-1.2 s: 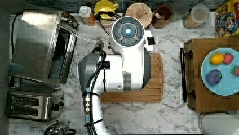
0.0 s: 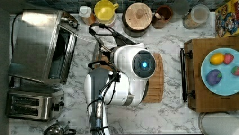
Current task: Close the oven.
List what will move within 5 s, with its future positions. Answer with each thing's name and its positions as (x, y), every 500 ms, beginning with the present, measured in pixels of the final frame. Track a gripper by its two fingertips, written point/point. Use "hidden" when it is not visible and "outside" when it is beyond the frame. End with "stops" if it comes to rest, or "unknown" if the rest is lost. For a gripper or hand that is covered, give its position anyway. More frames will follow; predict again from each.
gripper: (111, 53)/(108, 52) (107, 57)/(104, 56) (111, 60)/(109, 59) (108, 66)/(106, 66) (105, 67)/(102, 67) (104, 66)/(102, 65) (100, 66)/(98, 66) (100, 66)/(98, 65) (100, 66)/(97, 65) (98, 65)/(95, 64) (94, 62)/(91, 62)

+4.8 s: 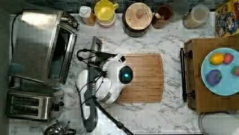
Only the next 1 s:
glass toaster oven door: (83, 62) (80, 60) (66, 56)
gripper: (96, 63)/(93, 63) (88, 59)/(85, 58) (71, 49)/(68, 49)

